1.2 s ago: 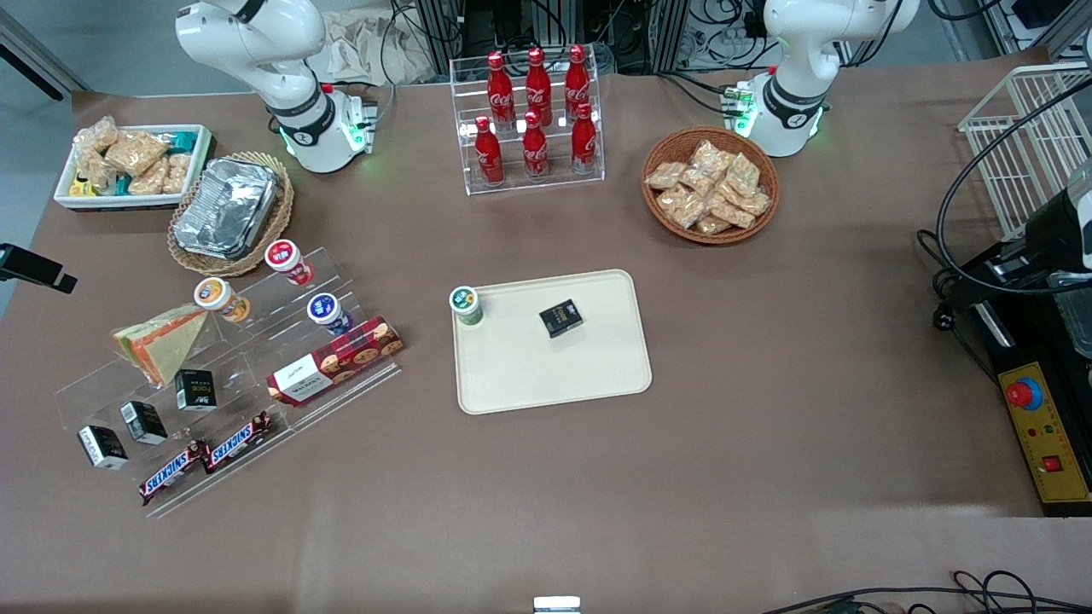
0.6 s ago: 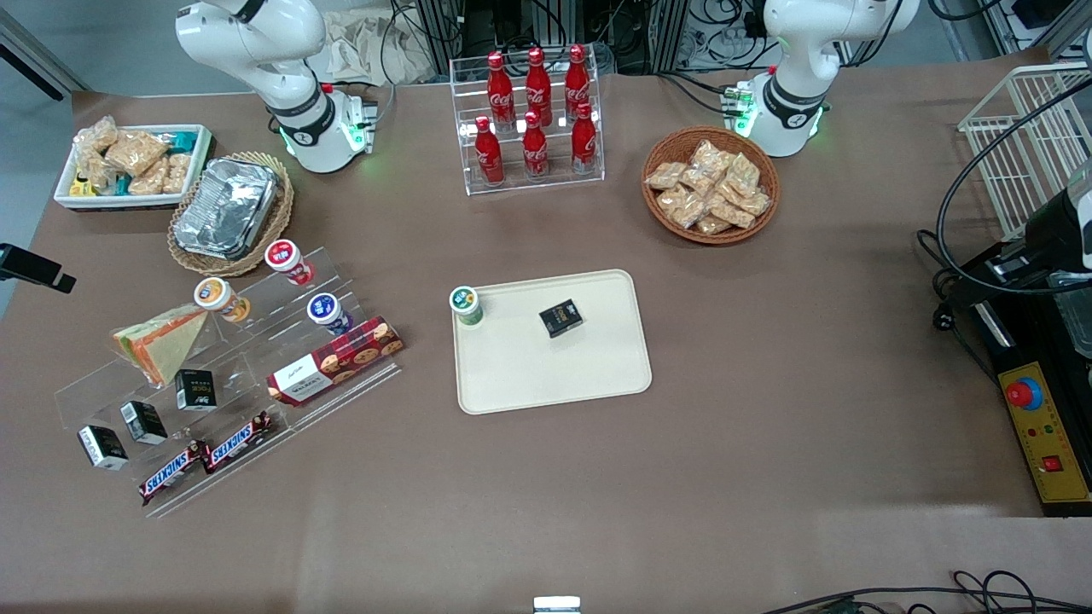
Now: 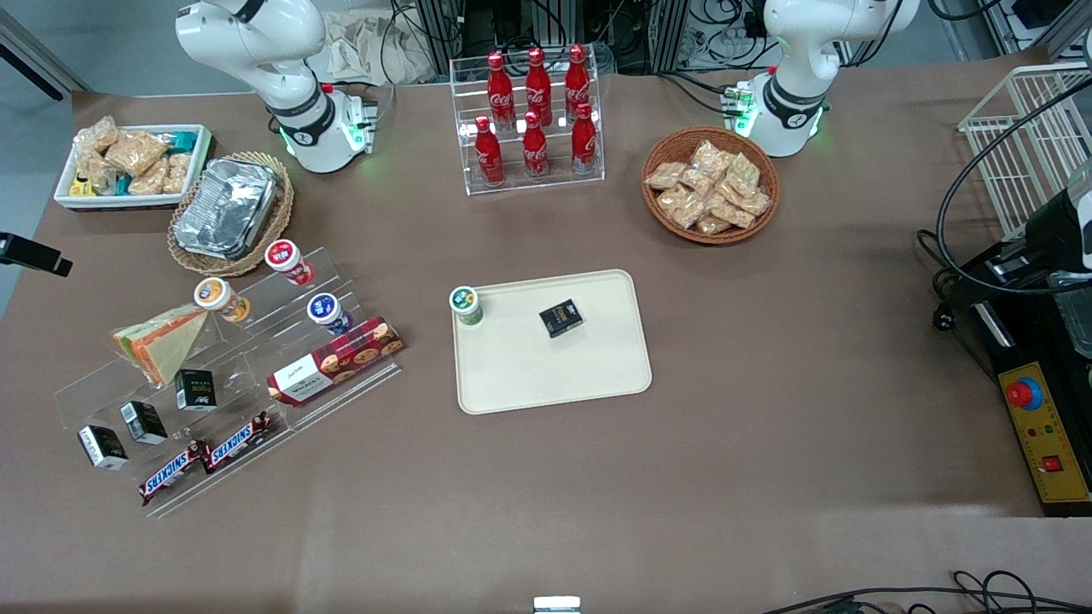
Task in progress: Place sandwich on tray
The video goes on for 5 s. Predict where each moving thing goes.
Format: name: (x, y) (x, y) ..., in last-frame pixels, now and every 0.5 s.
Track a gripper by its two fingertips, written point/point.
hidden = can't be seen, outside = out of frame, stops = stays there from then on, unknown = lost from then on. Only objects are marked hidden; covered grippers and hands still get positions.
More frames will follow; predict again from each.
wrapped triangular sandwich: (160, 341) (160, 341) (160, 341) (160, 341) (160, 341) (160, 341) (160, 341) (147, 329) (154, 316) (222, 310) (323, 301)
gripper: (6, 255)/(68, 269) (34, 278)/(89, 296) (86, 304)/(133, 323) (98, 312)/(148, 323) (115, 326)/(164, 335) (124, 333)/(172, 341) (141, 334)/(175, 339) (144, 328)/(163, 330) (128, 303)/(140, 302) (198, 301)/(210, 297) (302, 292)/(313, 285)

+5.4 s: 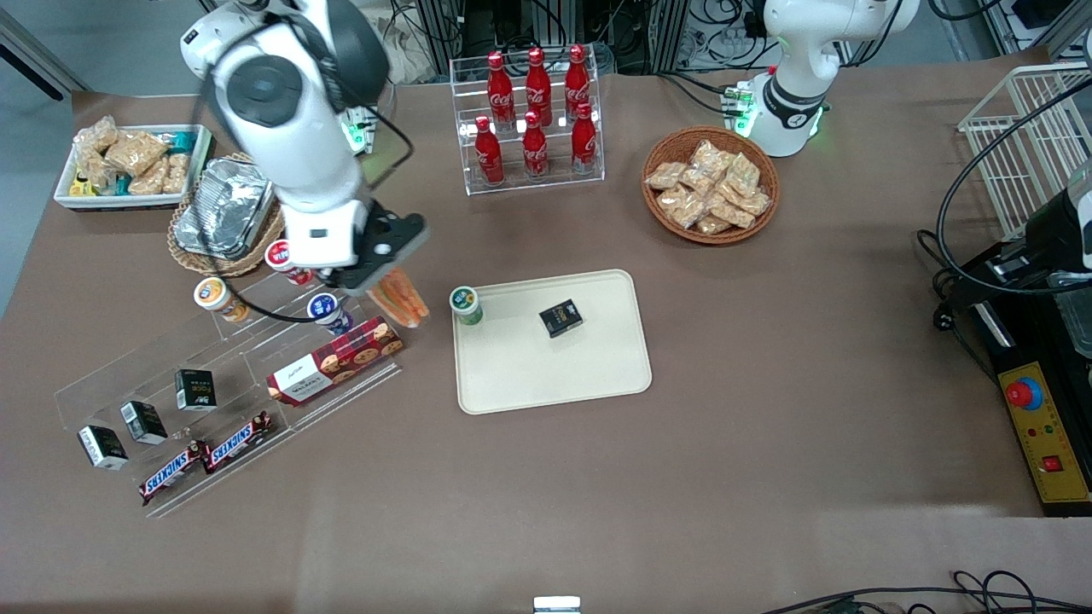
wrapped triangular sandwich: (394, 295) (444, 319) (492, 345) (552, 336) (545, 356) (543, 367) (548, 375) stops
gripper: (375, 284)/(384, 276) (425, 309)/(433, 301) (467, 345)/(473, 336) (537, 340)/(539, 331) (540, 362)/(541, 354) (543, 372)/(543, 364) (550, 382)/(548, 358) (548, 389)/(560, 348) (450, 390)/(484, 348) (237, 371)/(291, 337) (145, 345)/(204, 316)

